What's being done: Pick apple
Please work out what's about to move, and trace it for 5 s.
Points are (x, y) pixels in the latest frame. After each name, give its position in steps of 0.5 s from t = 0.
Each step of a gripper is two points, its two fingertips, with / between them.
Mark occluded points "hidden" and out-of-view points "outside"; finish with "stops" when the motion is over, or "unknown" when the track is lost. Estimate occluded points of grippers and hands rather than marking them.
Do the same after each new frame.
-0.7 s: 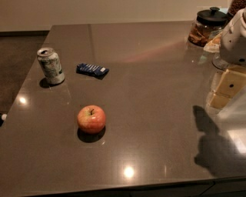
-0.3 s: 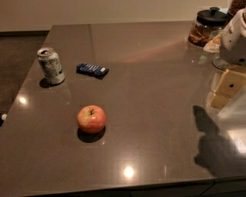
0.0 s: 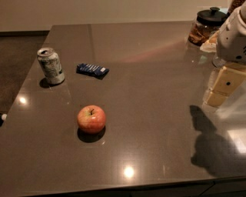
red apple: (91, 120) (91, 120) (91, 120) (91, 120) (91, 120) (91, 120) (91, 120) (91, 120) (91, 121) (95, 112) (106, 95)
robot gripper: (208, 110)/(201, 48) (189, 110)/(182, 51) (164, 116)/(158, 56) (137, 128)/(131, 66) (115, 140)/(108, 78) (98, 149)/(91, 87) (92, 150)/(87, 92) (90, 148)/(85, 97) (88, 139)/(85, 107) (92, 130)/(89, 97) (103, 112)/(99, 80)

